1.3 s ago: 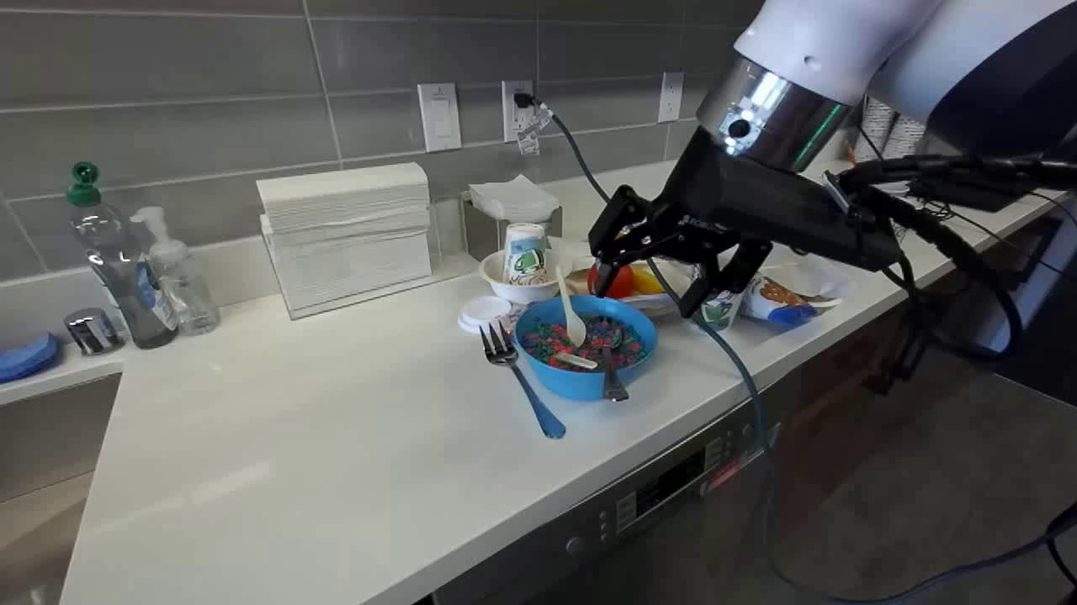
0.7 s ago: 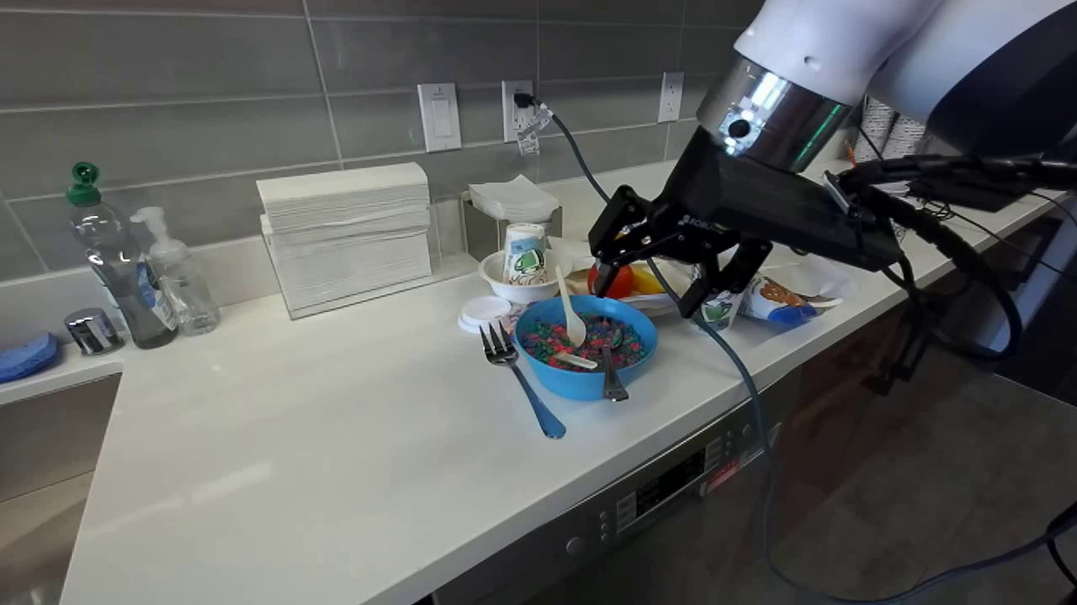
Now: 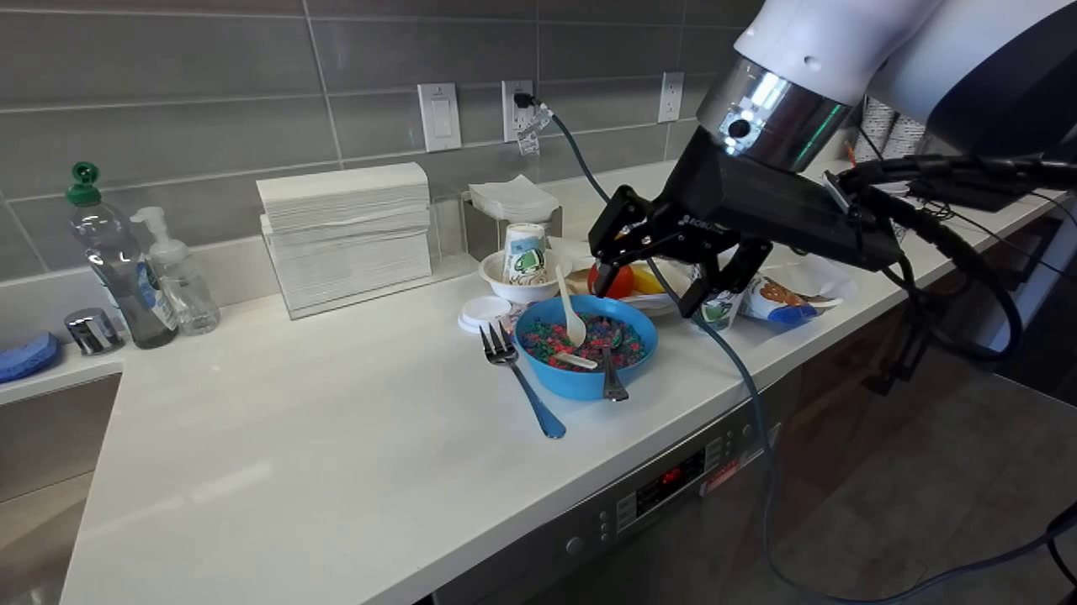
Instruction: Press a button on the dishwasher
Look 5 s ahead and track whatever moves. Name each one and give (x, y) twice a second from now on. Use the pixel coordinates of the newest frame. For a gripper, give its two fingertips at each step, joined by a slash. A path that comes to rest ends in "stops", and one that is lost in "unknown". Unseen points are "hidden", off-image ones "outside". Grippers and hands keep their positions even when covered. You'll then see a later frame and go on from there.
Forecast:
gripper: (677, 311)/(600, 293) (670, 323)/(592, 306) (692, 398)/(605, 396) (748, 463)/(663, 483) (727, 492)/(672, 515) (668, 541)/(658, 545) (657, 549)/(656, 550) (644, 582)/(643, 582) (603, 585)/(602, 585) (588, 569)/(587, 569) (578, 561)/(578, 562)

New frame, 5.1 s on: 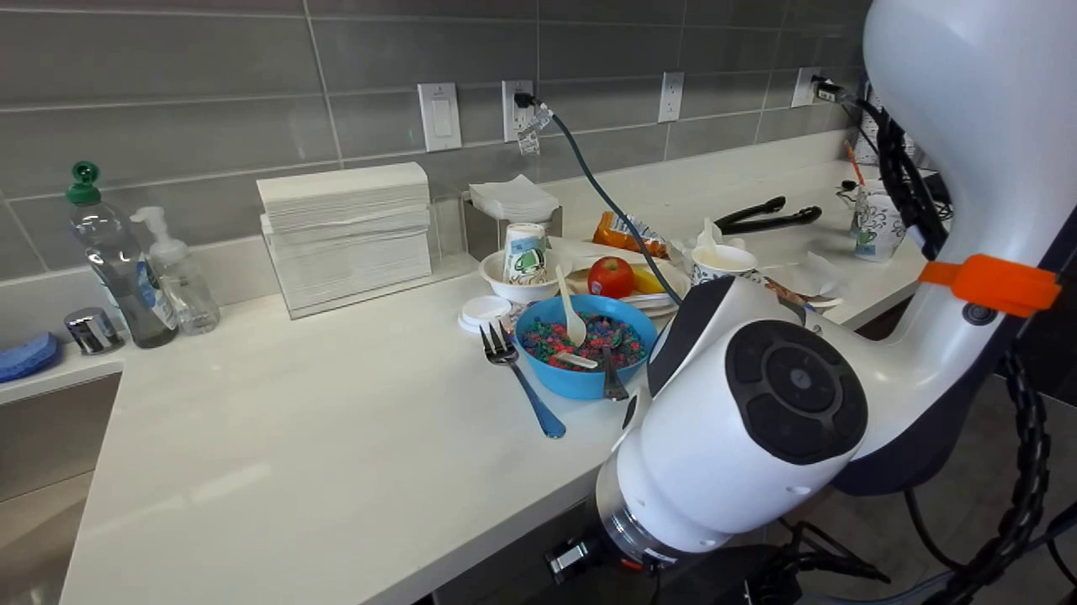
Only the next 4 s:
gripper: (579, 560)/(578, 560) (579, 558)/(578, 558) (575, 559)/(574, 559) (576, 558)/(575, 558) outside outside (768, 564)/(734, 586) (852, 430)/(770, 463) (826, 349)/(738, 379)

